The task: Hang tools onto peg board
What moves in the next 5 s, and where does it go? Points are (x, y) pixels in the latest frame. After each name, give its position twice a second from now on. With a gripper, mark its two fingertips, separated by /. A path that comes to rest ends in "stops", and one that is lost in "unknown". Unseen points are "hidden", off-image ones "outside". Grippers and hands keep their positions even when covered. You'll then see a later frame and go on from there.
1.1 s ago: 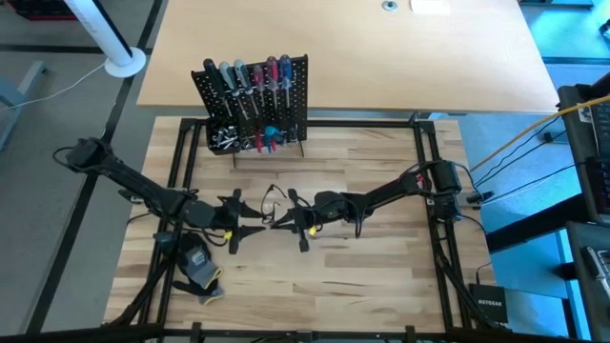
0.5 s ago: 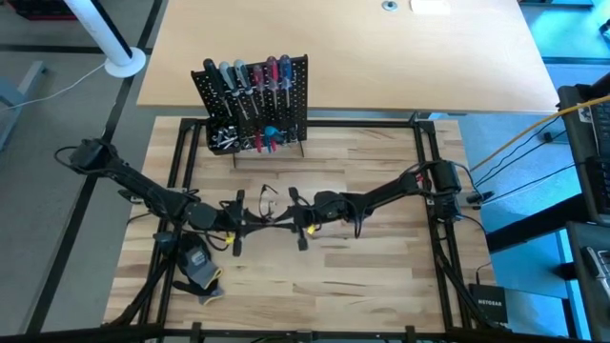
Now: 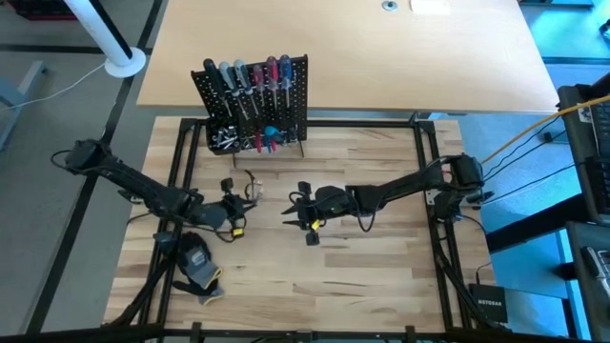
clear safety glasses: (253, 188) (255, 174) (255, 166) (252, 162) stops
robot's left gripper: (256, 204)/(256, 205) (258, 189)/(258, 189) (254, 177)/(254, 177) (251, 176)/(251, 176) (254, 175)/(254, 176) (253, 174)/(253, 174) (254, 175)/(254, 175) (253, 176)/(253, 176) (252, 171)/(255, 176) (241, 173)/(245, 182) (245, 195)/(246, 204)

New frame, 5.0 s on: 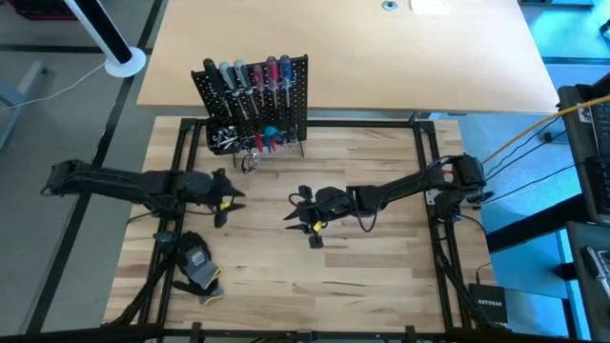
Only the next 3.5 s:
robot's left gripper: (245, 195)/(246, 204) (242, 215)/(242, 216) (236, 203)/(236, 203) (233, 199)/(233, 199) (234, 199)/(234, 199) (235, 202)/(235, 202) (237, 189)/(237, 189) (237, 188)/(237, 188)
robot's right gripper: (286, 228)/(285, 220) (304, 214)/(303, 212) (337, 195)/(337, 194) (357, 190)/(357, 190) (370, 188)/(370, 188) (375, 191)/(375, 190) stops

